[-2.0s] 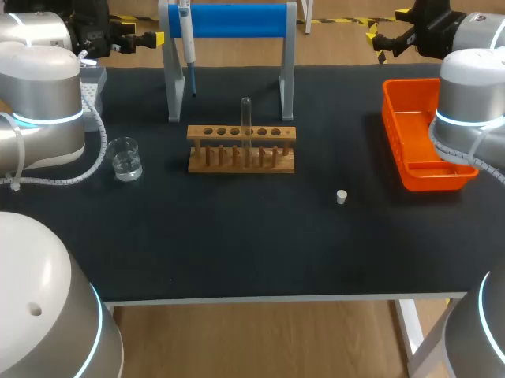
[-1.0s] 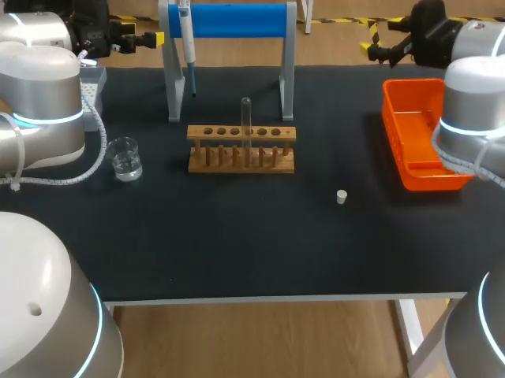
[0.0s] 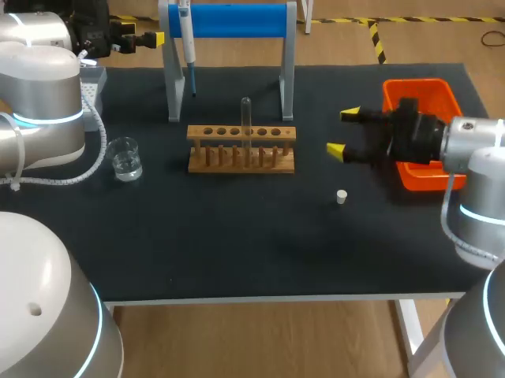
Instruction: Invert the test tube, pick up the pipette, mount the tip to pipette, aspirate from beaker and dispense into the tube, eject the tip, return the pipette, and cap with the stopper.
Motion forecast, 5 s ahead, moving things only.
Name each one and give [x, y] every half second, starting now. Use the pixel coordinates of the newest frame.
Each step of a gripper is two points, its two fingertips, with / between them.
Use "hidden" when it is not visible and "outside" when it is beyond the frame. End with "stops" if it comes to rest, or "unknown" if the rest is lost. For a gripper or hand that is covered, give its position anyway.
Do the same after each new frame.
robot's left gripper: [136, 27]/[162, 35] [136, 27]/[162, 35] [136, 27]/[162, 35] [155, 40]/[181, 57] [173, 72]/[196, 95] [181, 93]/[200, 116] [184, 104]/[205, 127] stops
robot's right gripper: [325, 145]/[337, 117] [305, 164]/[317, 135] [299, 164]/[313, 135] [299, 164]/[312, 135] [299, 164]/[312, 135] [299, 164]/[312, 135] [299, 164]/[312, 135] [299, 164]/[312, 135] [289, 157]/[301, 128] [277, 139]/[284, 110] [266, 129]/[268, 102]

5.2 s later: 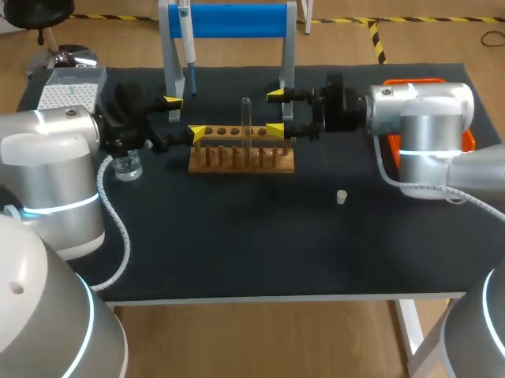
clear glass test tube: [246, 132] [246, 132] [246, 132] [246, 132] [246, 132] [246, 132] [246, 130] [245, 125] [246, 121] [247, 117] [248, 113]
robot's right gripper: [263, 127]/[264, 100] [256, 125]/[254, 99] [249, 124]/[246, 98] [242, 122]/[239, 101] [238, 121]/[235, 103] [235, 119]/[233, 106] [234, 114]/[233, 108] [234, 109]/[233, 103] [235, 103]/[234, 97] [235, 98]/[234, 92] [236, 94]/[235, 88]

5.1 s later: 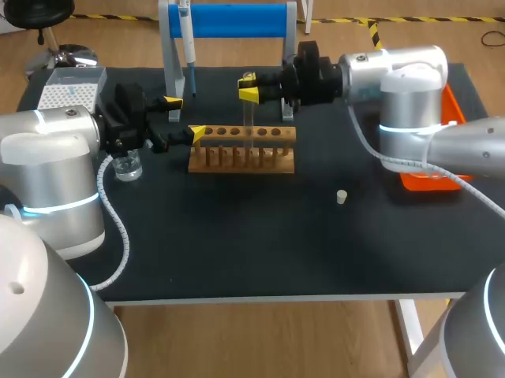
clear glass test tube: [249, 112] [250, 111] [251, 111] [255, 114] [260, 117] [266, 121] [273, 125] [278, 128] stops
robot's right gripper: [236, 93]/[235, 87] [237, 91]/[237, 85] [238, 92]/[238, 86] [240, 90]/[240, 85] [244, 85]/[244, 85] [254, 85]/[253, 90] [259, 87]/[259, 93] [261, 92]/[261, 99] stops

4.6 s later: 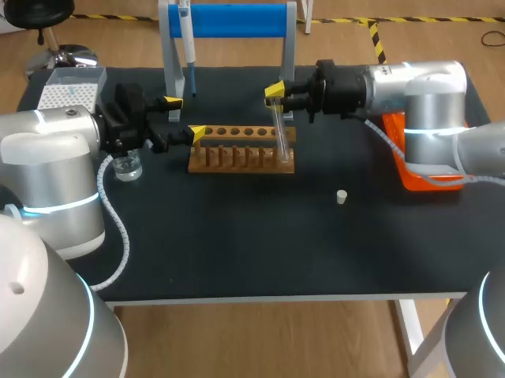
robot's left gripper: [184, 104]/[204, 127] [187, 101]/[207, 127] [198, 91]/[211, 130] [197, 92]/[206, 135] [224, 98]/[228, 139] [243, 106]/[242, 140] [258, 113]/[255, 144] [279, 121]/[275, 152] [294, 120]/[290, 151] [293, 129]/[291, 144] [295, 131]/[293, 145]

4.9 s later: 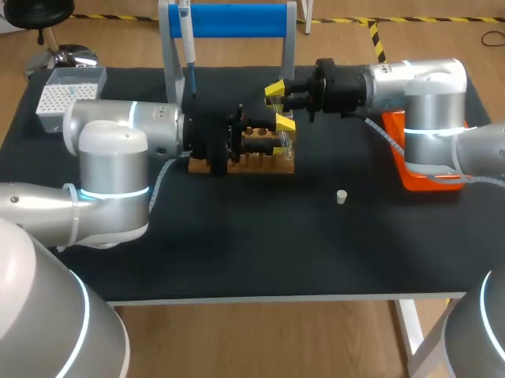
robot's right gripper: [263, 93]/[262, 101] [262, 92]/[262, 100] [263, 82]/[262, 111] [263, 81]/[262, 113] [299, 90]/[296, 109] [318, 115]/[319, 113] [305, 138]/[312, 118] [295, 154]/[303, 128] [284, 157]/[294, 131] [277, 155]/[288, 130] [274, 156]/[285, 130]

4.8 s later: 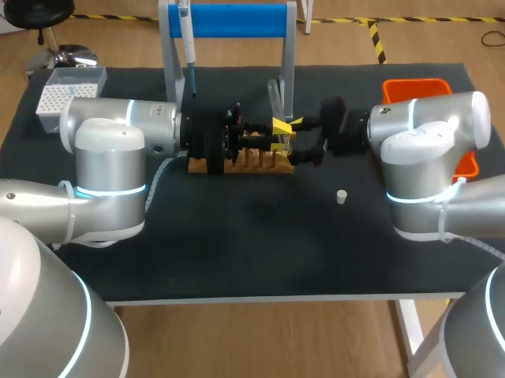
clear glass test tube: [280, 117] [280, 117] [280, 117] [277, 117] [275, 114] [272, 106] [271, 103] [269, 103] [260, 100] [258, 97] [257, 95]
robot's left gripper: [292, 134]/[290, 141] [292, 134]/[290, 141] [292, 134]/[290, 141] [292, 134]/[290, 141] [284, 118]/[283, 127] [282, 99]/[283, 109] [280, 94]/[282, 104] [280, 94]/[282, 104] [267, 79]/[269, 88] [265, 70]/[267, 78] [266, 69]/[268, 76]

